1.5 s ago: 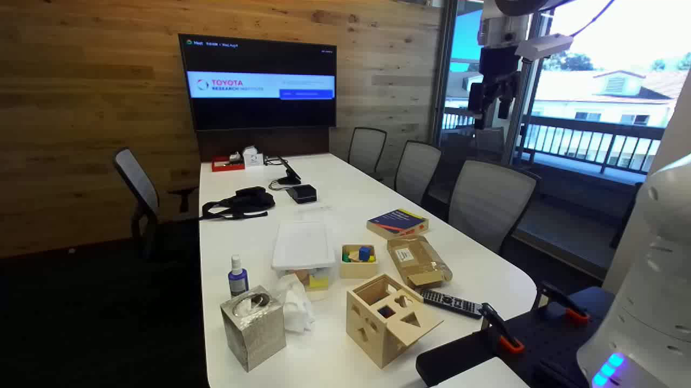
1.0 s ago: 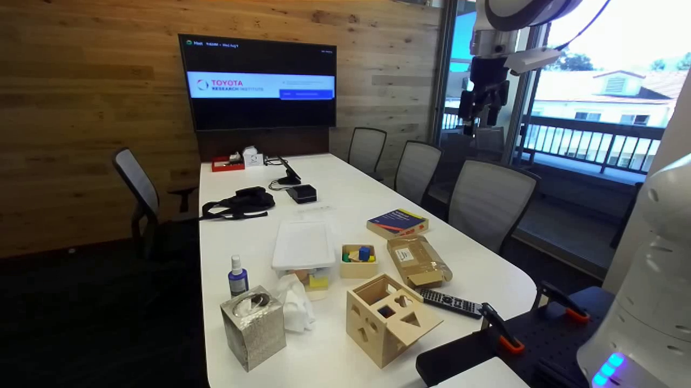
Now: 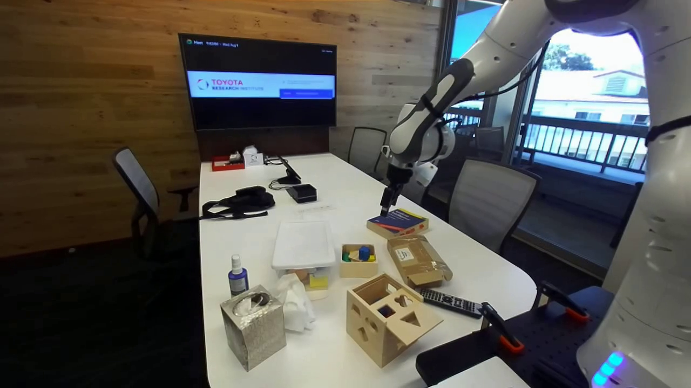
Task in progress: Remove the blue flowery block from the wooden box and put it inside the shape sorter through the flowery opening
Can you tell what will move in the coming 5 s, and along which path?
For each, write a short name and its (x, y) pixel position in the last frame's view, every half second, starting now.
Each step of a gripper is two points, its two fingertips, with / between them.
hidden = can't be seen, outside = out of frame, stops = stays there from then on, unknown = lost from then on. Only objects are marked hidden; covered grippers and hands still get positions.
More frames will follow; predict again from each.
blue flower-shaped block: (364, 253) (364, 253) (364, 253) (364, 253) (364, 253) (364, 253) (365, 249) (367, 240) (376, 240) (379, 251) (394, 253)
gripper: (393, 204)/(385, 215) (376, 222)/(369, 232) (371, 235)/(363, 245) (370, 245)/(362, 255) (367, 249)/(360, 259) (364, 253)/(360, 259) (363, 251)/(360, 256) (367, 241)/(363, 245) (376, 240)/(372, 245) (378, 250)/(375, 256) (392, 250)/(391, 258)

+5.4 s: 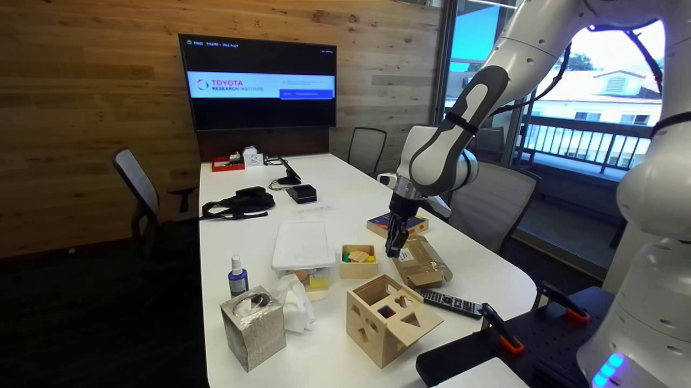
blue flower-shaped block: (393, 250) (395, 247) (394, 238) (394, 246) (392, 266) (398, 281) (402, 286) (406, 292) stops
gripper: (388, 247)/(390, 254) (392, 245)/(394, 251) (391, 236)/(391, 242) (390, 241)/(391, 247) (384, 263)/(387, 270) (392, 278)/(398, 286) (396, 285)/(403, 293) (400, 293)/(408, 301) stops

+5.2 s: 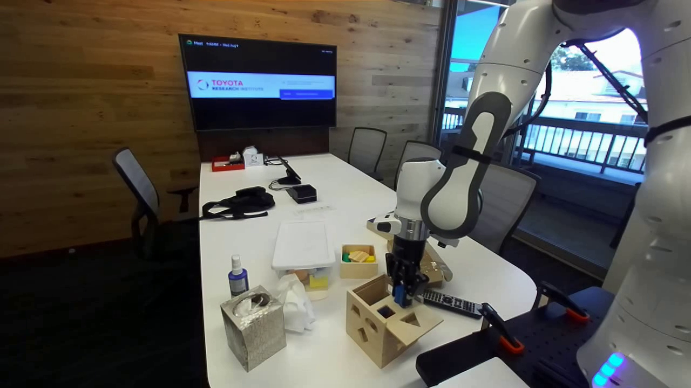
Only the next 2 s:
gripper: (395, 295)/(405, 303) (395, 295)/(405, 304) (393, 293)/(407, 305) (385, 288)/(408, 307) (379, 268)/(398, 286)

